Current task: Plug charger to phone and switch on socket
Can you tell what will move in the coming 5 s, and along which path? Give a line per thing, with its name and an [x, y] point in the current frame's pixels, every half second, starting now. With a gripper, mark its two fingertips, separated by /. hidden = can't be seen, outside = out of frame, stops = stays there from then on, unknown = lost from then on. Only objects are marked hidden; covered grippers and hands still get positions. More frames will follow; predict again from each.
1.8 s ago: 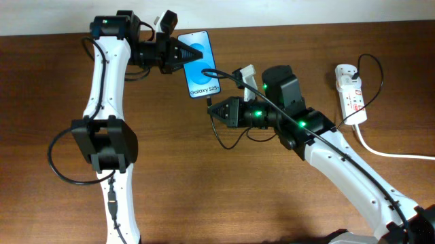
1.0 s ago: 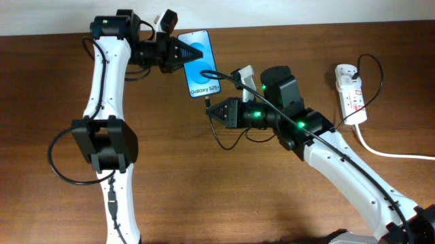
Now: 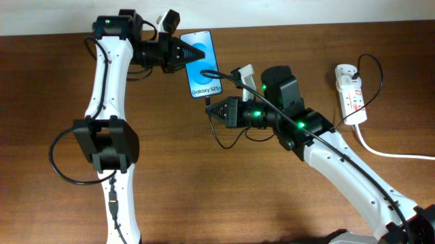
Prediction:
blue-screen Galaxy phone: [201, 64] [204, 65] [205, 65] [206, 75] [207, 85] [209, 95] [209, 101] [206, 106] [203, 108] stops
black charger cable: [293, 127] [294, 127] [295, 127] [296, 130] [297, 132] [298, 134] stops
robot's left gripper: [204, 54]/[204, 54] [207, 56]/[207, 56] [209, 56]/[209, 55] [214, 63]/[214, 63] [212, 73]/[213, 72] [213, 89]/[213, 88] [210, 93]/[211, 93] [206, 101]/[213, 98] [192, 105]/[205, 101] [173, 95]/[186, 94] [144, 55]/[179, 52]
robot's right gripper: [208, 110]/[208, 110] [212, 109]/[212, 109] [212, 109]/[213, 109] [215, 103]/[222, 103] [224, 103]/[236, 104] [227, 106]/[241, 109] [228, 109]/[242, 111] [228, 111]/[243, 113] [229, 112]/[244, 114] [245, 118]/[266, 121] [350, 84]/[376, 100]

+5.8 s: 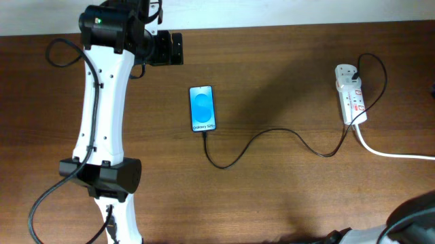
robot's right gripper: [432, 86]/outside [384, 80]/[399, 98] [365, 91]/[382, 107] [362, 92]/[379, 107] [359, 91]/[378, 105] [358, 92]/[377, 105] [356, 92]/[375, 105] [360, 95]/[382, 113] [415, 66]/outside [397, 38]/outside [368, 49]/[413, 51]

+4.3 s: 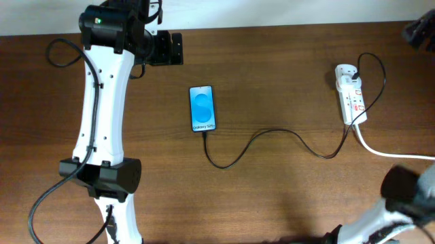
robot's left gripper: [142, 60]/[179, 57] [142, 60]/[179, 57] [142, 60]/[179, 57] [142, 60]/[179, 57] [142, 60]/[179, 57] [142, 60]/[179, 57] [138, 65]/[176, 63] [126, 86]/[164, 83] [120, 129]/[158, 134] [121, 150]/[158, 155] [120, 153]/[157, 157]
robot's right gripper: [403, 32]/outside [390, 41]/[434, 54] [342, 70]/[392, 63] [322, 100]/[368, 90] [305, 140]/[343, 134] [302, 149]/[337, 145] stops

